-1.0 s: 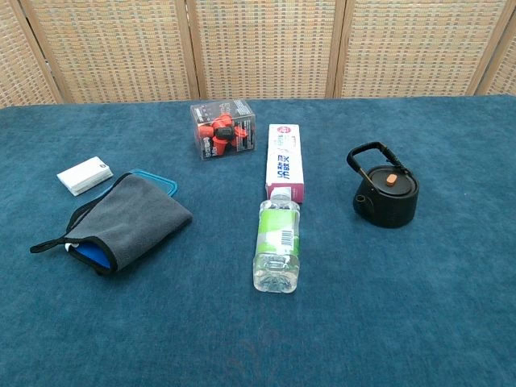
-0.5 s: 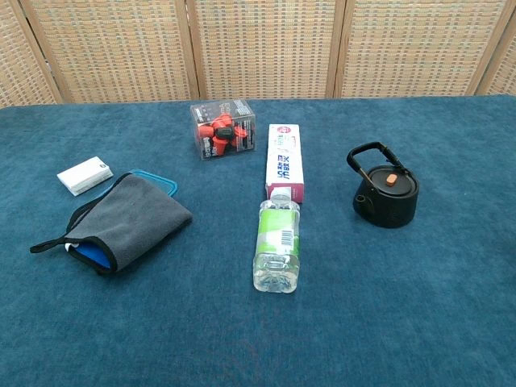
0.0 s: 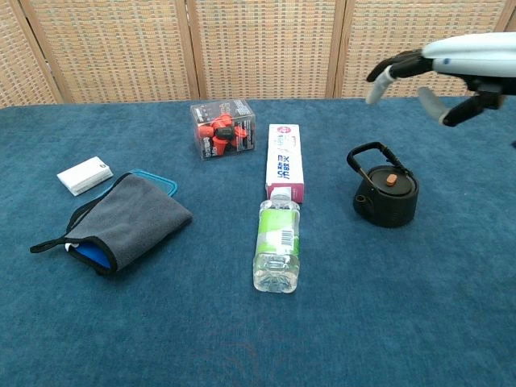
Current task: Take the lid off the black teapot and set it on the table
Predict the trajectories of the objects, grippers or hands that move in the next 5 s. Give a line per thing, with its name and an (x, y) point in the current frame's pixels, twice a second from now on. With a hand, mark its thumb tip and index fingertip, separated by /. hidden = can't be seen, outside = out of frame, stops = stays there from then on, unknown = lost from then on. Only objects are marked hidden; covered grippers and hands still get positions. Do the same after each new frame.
black teapot: (385, 191) (385, 191) (387, 192) (403, 198) (407, 199) stops
black teapot lid with orange knob: (391, 181) (391, 181) (393, 182) (410, 188) (414, 189) (414, 189) (414, 189) (414, 189) (413, 185) (412, 175) (438, 192)
robot hand: (422, 91)/(370, 101) (360, 125)/(328, 135) (373, 143)/(347, 155) (397, 133)/(369, 137) (411, 130)/(381, 115) (415, 157)/(394, 132) (409, 173)/(395, 161) (415, 185)/(403, 176) (417, 185)/(405, 178) (417, 173)/(407, 167) (445, 191)/(432, 183)

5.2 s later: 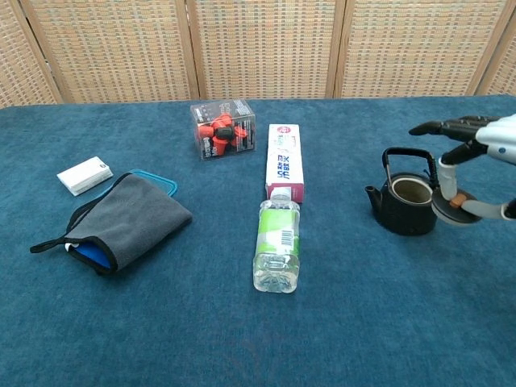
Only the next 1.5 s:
black teapot lid with orange knob: (456, 206) (451, 241) (442, 249) (442, 249)
robot hand: (464, 206)/(449, 197) (475, 242)/(439, 214) (487, 252)/(423, 193) outside

